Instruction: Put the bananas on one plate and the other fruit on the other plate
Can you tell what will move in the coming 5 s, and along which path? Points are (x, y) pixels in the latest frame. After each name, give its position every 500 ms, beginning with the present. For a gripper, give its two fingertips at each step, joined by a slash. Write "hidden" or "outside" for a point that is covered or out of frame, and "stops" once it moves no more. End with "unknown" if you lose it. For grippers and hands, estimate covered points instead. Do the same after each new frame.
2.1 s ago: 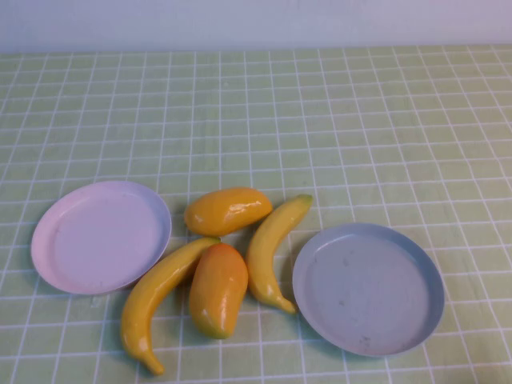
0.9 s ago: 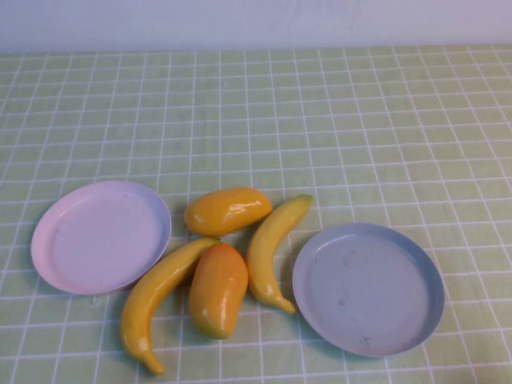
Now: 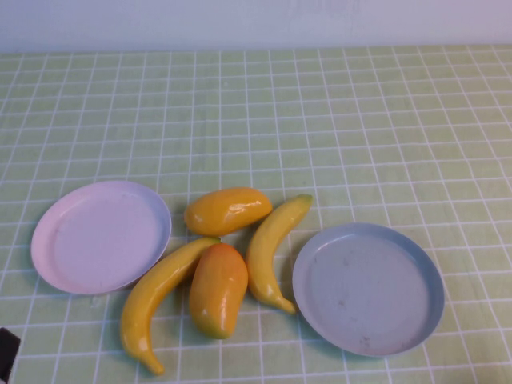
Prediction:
orange mango with green tip: (218, 290) (218, 290) (218, 290) (218, 290) (218, 290) (218, 290) (218, 289) (222, 286) (155, 249) (56, 230) (64, 245)
yellow banana with light green tip: (272, 251) (272, 251) (272, 251) (272, 251) (272, 251) (272, 251) (275, 251) (284, 251) stops
robot's left gripper: (7, 344)/(7, 344) (65, 331)/(65, 331) (156, 287)/(156, 287) (219, 282)/(230, 287) (198, 256)/(247, 280) (203, 273)/(250, 296) (200, 280)/(245, 304) (209, 281)/(245, 300) (128, 235)/(167, 254) (37, 225)/(78, 233) (33, 230)/(85, 243)

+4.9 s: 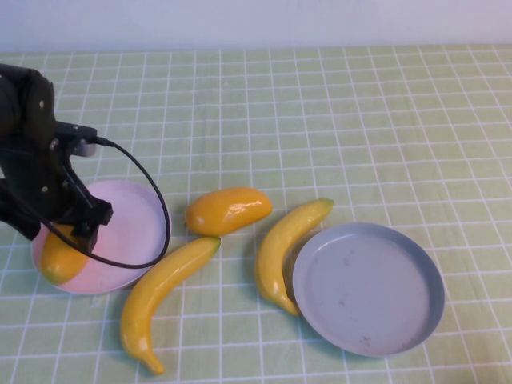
yellow-orange mango: (228, 210) (228, 210) (228, 210) (227, 209) (224, 198) (166, 193) (118, 214) (112, 230) (112, 241) (114, 237) (115, 235)
robot's left gripper: (39, 233)/(87, 244) (97, 181)/(138, 204) (209, 172)/(232, 212) (221, 189)/(240, 229) (217, 186)/(236, 215) (148, 149)/(188, 160) (96, 214)/(138, 224) (87, 218)/(132, 228) (86, 222)/(124, 233) (130, 158)/(130, 158) (109, 217)/(109, 217)

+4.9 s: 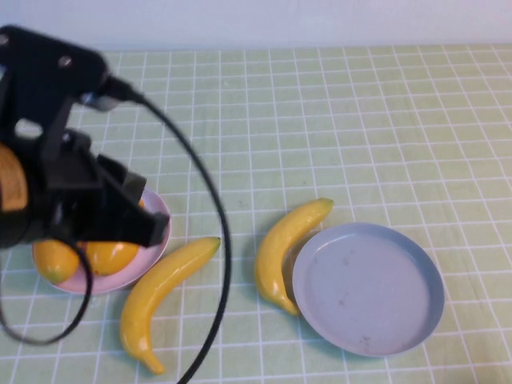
robot's left gripper: (127, 187)/(127, 187) (77, 252)/(77, 252) (40, 273)/(40, 273) outside outside stops
robot's right gripper: outside outside outside outside outside outside outside outside outside (478, 270)/(478, 270) (272, 235)/(305, 236)

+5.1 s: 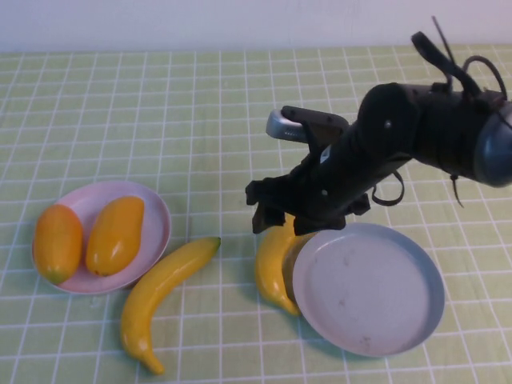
yellow banana with light green tip: (282, 251) (280, 250) (280, 250) (280, 249) (276, 235) (301, 220) (431, 275) (428, 281) (423, 282) stops
blue-grey plate: (368, 289) (368, 289) (368, 289) (371, 288) (385, 284) (398, 278) stops
robot's right gripper: (258, 225)/(293, 228) (248, 233)/(283, 238) (253, 234)/(289, 239) (255, 242)/(289, 247) (257, 245)/(281, 248) (266, 219)/(293, 216) (410, 290)/(440, 291) (399, 291)/(441, 294) (295, 252)/(338, 253) (175, 273)/(216, 276) (153, 259)/(192, 262)

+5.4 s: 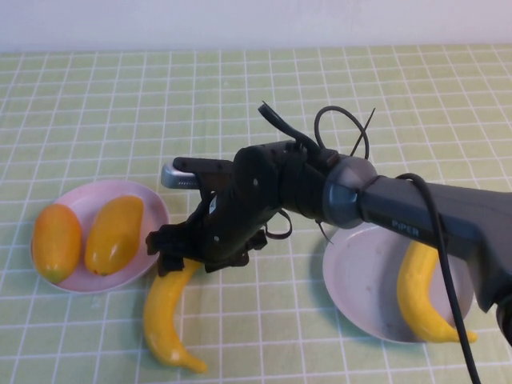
yellow banana with dark green tip: (172, 300) (175, 306) (182, 308) (223, 297) (303, 280) (367, 268) (366, 274) (369, 277) (372, 279) stops
robot's right gripper: (165, 272)/(204, 269) (152, 287)/(194, 282) (153, 312)/(194, 307) (179, 306)/(205, 299) (297, 230)/(324, 230) (338, 256)/(365, 262) (341, 256)/(379, 263) (413, 224)/(415, 224) (472, 209)/(472, 209) outside outside

